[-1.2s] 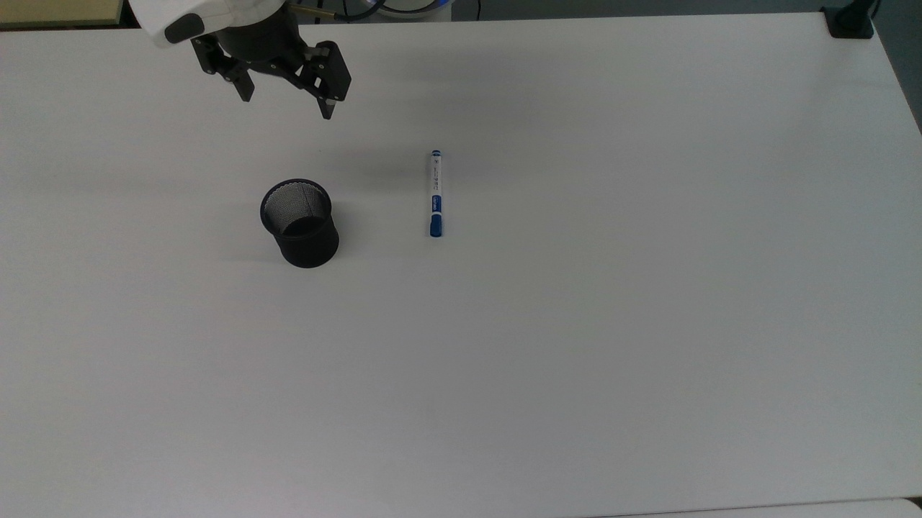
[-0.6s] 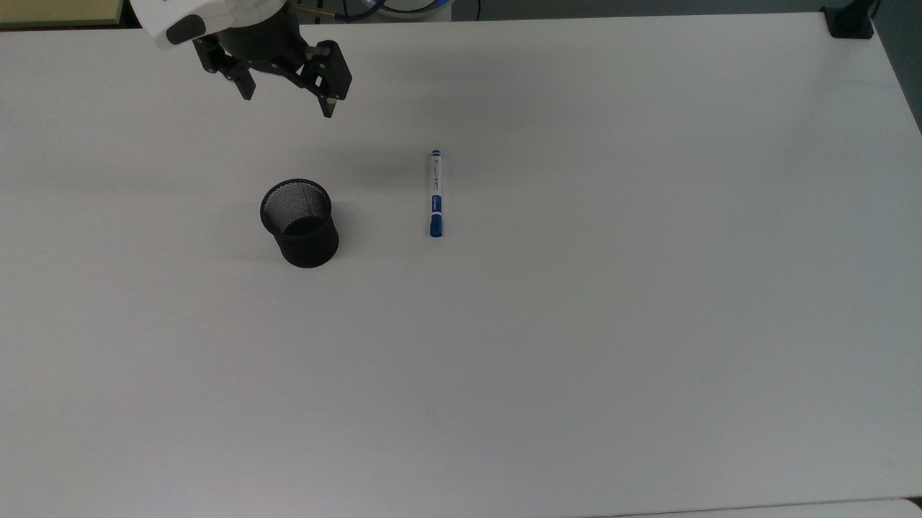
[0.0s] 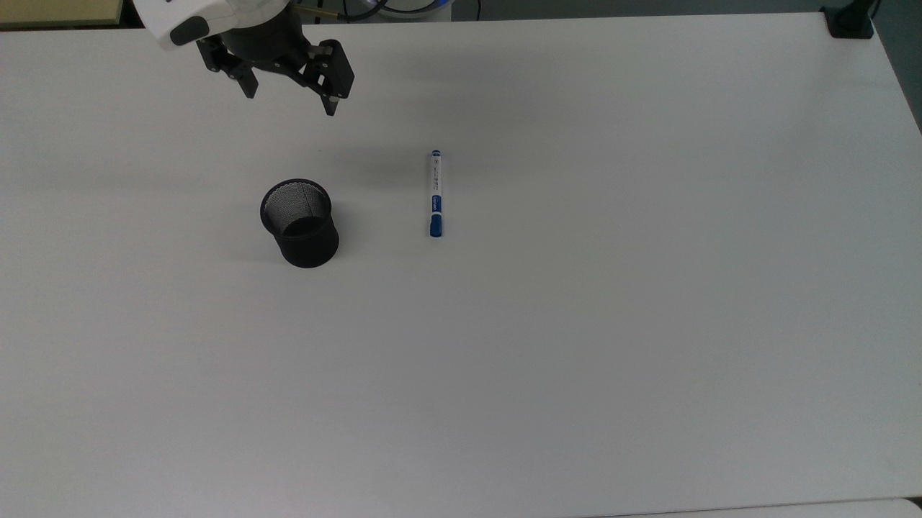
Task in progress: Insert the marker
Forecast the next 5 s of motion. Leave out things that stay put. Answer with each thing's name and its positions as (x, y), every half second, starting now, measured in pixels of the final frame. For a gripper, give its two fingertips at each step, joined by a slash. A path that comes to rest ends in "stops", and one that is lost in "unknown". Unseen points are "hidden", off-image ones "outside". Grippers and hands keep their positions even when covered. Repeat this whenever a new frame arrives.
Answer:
blue and white marker: (436, 194) (436, 194) (436, 194) (436, 194) (436, 194) (436, 194) (436, 194) (435, 194) (402, 184) (336, 175) (260, 194)
gripper: (256, 94)/(329, 108) (261, 92)/(333, 105) (334, 110)/(407, 110) (392, 166)/(461, 165) (418, 200)/(477, 201) (415, 225)/(461, 227) (425, 229)/(451, 230) (431, 230)/(443, 230) (400, 215)/(414, 216) (312, 200)/(328, 204) (226, 219)/(241, 223)

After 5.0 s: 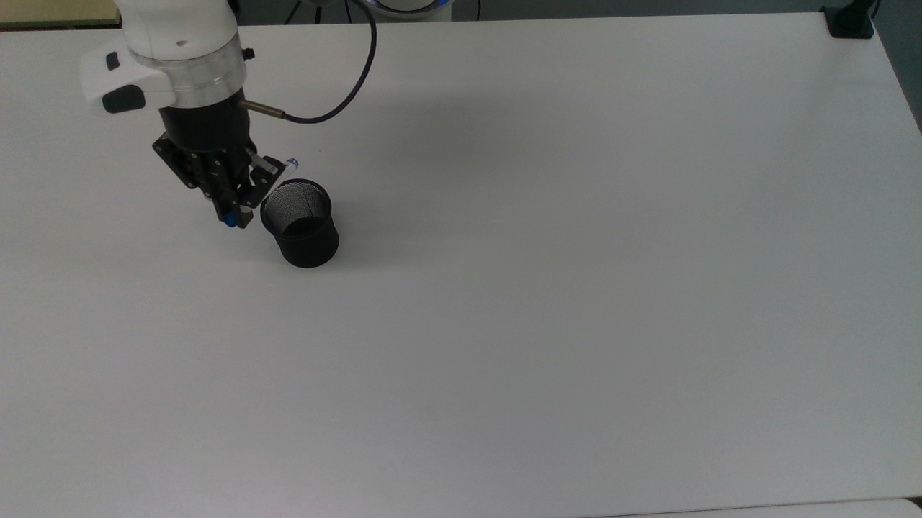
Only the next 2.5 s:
blue and white marker: (261, 193) (257, 221) (274, 225) (292, 226) stops
gripper: (229, 218)/(244, 222) (228, 247)/(242, 252) (242, 250)/(256, 254) (236, 229)/(261, 238) (246, 156)/(311, 173) (283, 142)/(353, 154)

